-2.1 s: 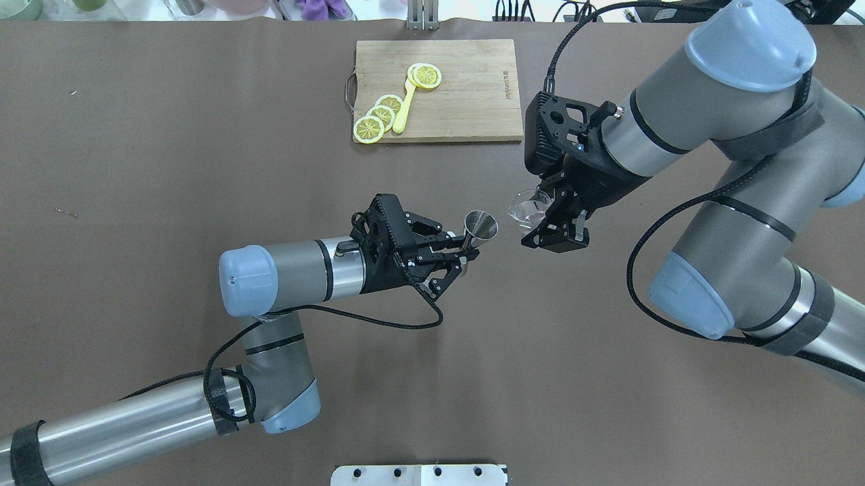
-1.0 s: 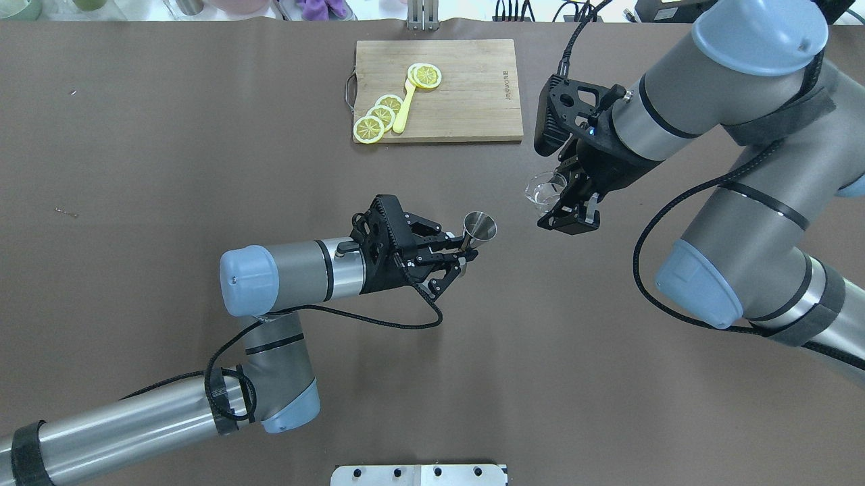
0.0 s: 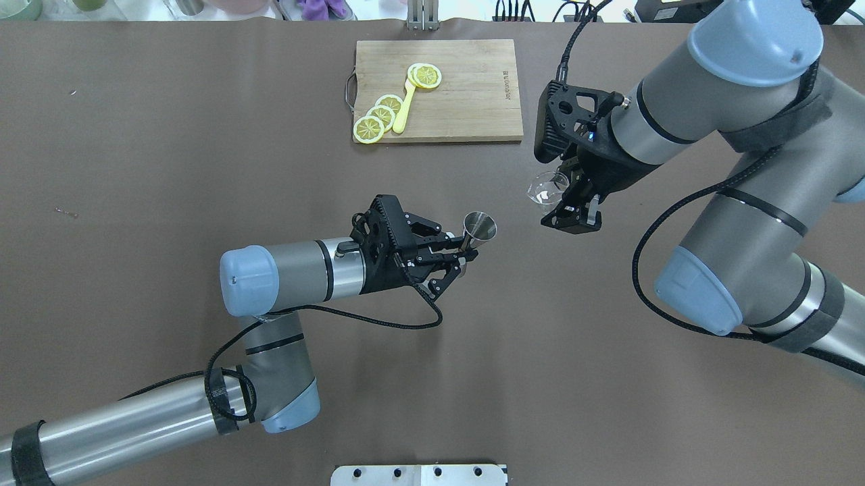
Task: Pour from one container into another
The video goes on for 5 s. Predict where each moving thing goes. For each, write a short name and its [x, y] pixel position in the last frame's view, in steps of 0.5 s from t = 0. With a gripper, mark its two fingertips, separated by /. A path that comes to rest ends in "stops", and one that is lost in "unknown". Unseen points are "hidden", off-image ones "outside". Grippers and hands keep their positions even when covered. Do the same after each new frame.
clear glass measuring cup: [549, 192] [547, 193] [539, 194] [525, 198] [516, 206] [519, 211] [521, 213] [516, 210] stops
robot's right gripper: [546, 225]/[548, 195] [546, 227]/[548, 197] [543, 226]/[545, 196] [525, 231]/[526, 200] [519, 240]/[516, 209] [525, 244]/[520, 213] [529, 245]/[522, 215] [523, 242]/[516, 212] [518, 239]/[512, 209] [521, 240]/[515, 211] [525, 241]/[519, 212]

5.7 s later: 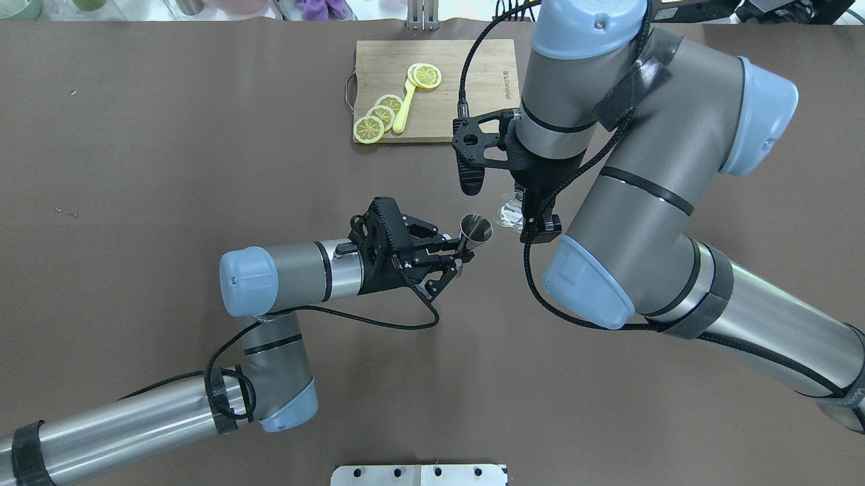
clear glass measuring cup: [514, 212] [505, 210] [496, 209] [493, 209] [495, 211] [497, 212] [497, 212] [497, 211] [495, 209] [496, 201] [503, 179]
robot's right gripper: [526, 242]/[519, 213] [516, 242]/[510, 213] [506, 239]/[500, 210] [505, 239]/[499, 211] [509, 241]/[502, 213] [512, 241]/[506, 213] [513, 240]/[506, 213] [513, 240]/[506, 212] [511, 236]/[504, 208] [509, 224]/[503, 196] [511, 208]/[506, 179]

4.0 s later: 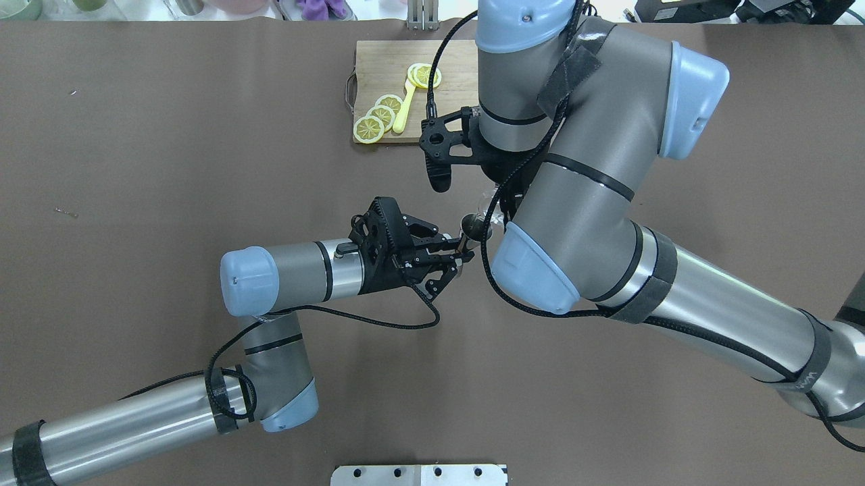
steel double jigger: [470, 240] [470, 240] [461, 238] [439, 237] [376, 238] [292, 237] [244, 239] [211, 242] [170, 234] [136, 249] [129, 251]
clear glass measuring cup: [495, 209] [496, 200] [504, 178] [534, 163] [614, 155] [687, 142] [736, 148] [783, 161] [812, 159] [827, 157] [822, 140]
robot's left gripper: [469, 245]/[474, 256] [469, 245]/[474, 256] [464, 242]/[469, 253] [437, 239]/[442, 250] [382, 245]/[387, 256] [298, 240]/[303, 251] [236, 232]/[242, 242] [219, 242]/[226, 252] [176, 234]/[186, 241] [145, 250]/[154, 255] [142, 250]/[152, 254]
robot's right gripper: [511, 236]/[504, 208] [509, 224]/[503, 195] [512, 208]/[506, 179] [550, 197]/[544, 166] [622, 190]/[613, 157] [683, 176]/[674, 140] [728, 181]/[718, 145] [773, 194]/[762, 159] [800, 187]/[789, 154] [811, 184]/[801, 153] [803, 165]/[796, 136]

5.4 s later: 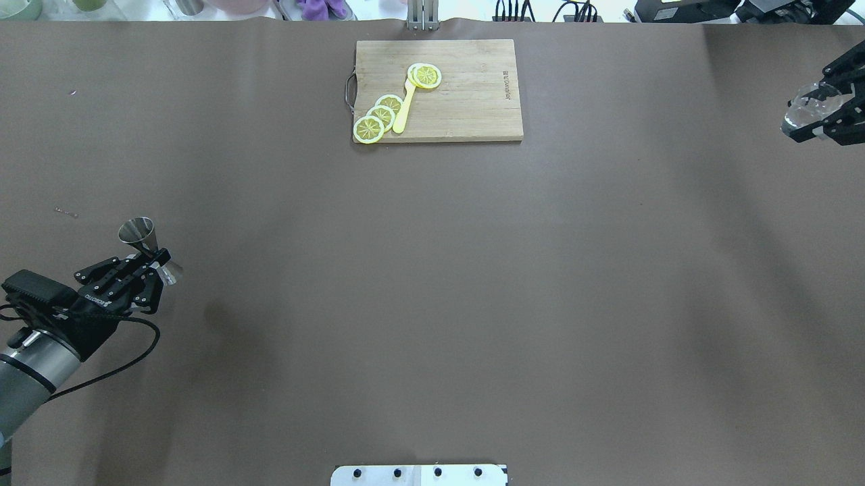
steel double jigger: [149, 248] [176, 225] [201, 203] [201, 203] [207, 205] [211, 206] [215, 207] [219, 211] stops
clear glass measuring cup: [812, 113] [793, 100] [773, 88] [758, 111] [750, 143] [737, 174] [725, 198] [713, 211] [707, 217] [705, 225] [706, 232]
robot's left gripper: [162, 247]/[172, 250] [193, 229]/[203, 233] [209, 202]/[220, 206] [208, 203]/[218, 207] [213, 204]/[223, 208] [219, 206]/[229, 209] [220, 207]/[231, 211] [225, 209]/[235, 214] [221, 208]/[240, 216] [209, 206]/[246, 223] [204, 229]/[247, 251]
robot's right gripper: [791, 135]/[789, 107] [780, 110]/[784, 82] [748, 110]/[756, 83] [730, 128]/[739, 102] [727, 161]/[733, 136] [716, 193]/[719, 168] [703, 217]/[705, 192] [695, 227]/[696, 204] [687, 231]/[687, 208] [688, 240]/[686, 216] [691, 250]/[686, 225]

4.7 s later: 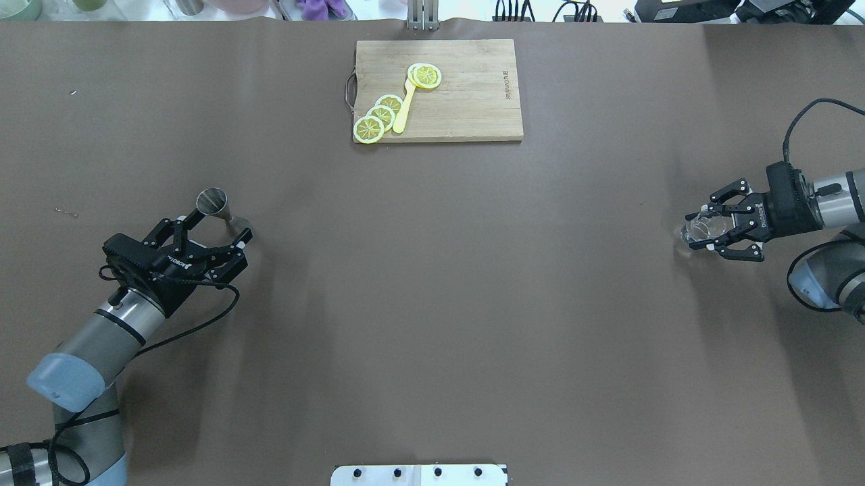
clear glass measuring cup: [704, 229] [707, 234] [707, 235] [705, 233] [704, 232] [700, 228] [697, 223] [696, 220] stops
robot's left gripper: [208, 211]/[251, 231] [193, 241]/[236, 266] [174, 244]/[219, 273] [168, 221]/[218, 252] [195, 186]/[245, 216] [187, 142]/[238, 167] [111, 149]/[163, 162] outside/[34, 185] outside outside outside
robot's right gripper: [689, 246]/[686, 221] [691, 251]/[687, 226] [692, 251]/[688, 227] [692, 250]/[687, 226] [690, 247]/[686, 222] [687, 243]/[684, 219] [683, 238]/[679, 213] [681, 235]/[678, 211] [680, 233]/[677, 209] [680, 232]/[678, 206] [683, 236]/[680, 200]

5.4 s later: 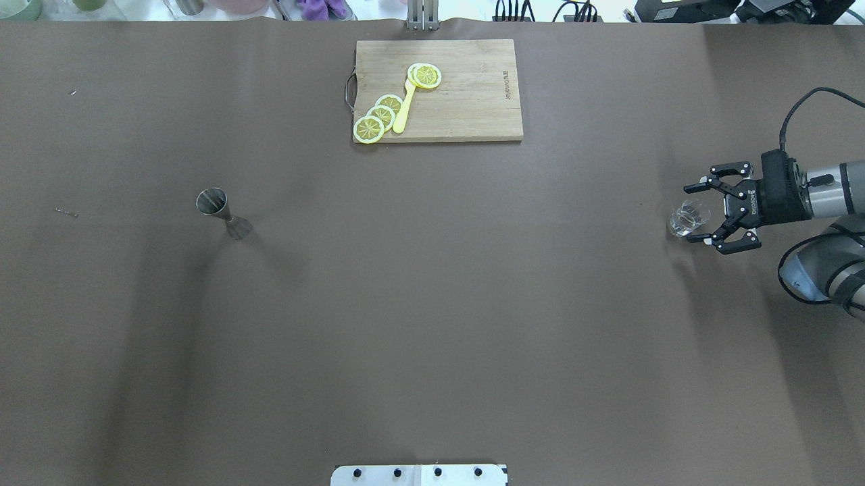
robot's right gripper: [686, 239]/[683, 193] [684, 232]/[682, 187] [692, 213]/[692, 167] [720, 181]/[724, 136] [760, 137]/[772, 95] [783, 100]/[807, 67] [818, 84]/[853, 67] outside outside outside outside

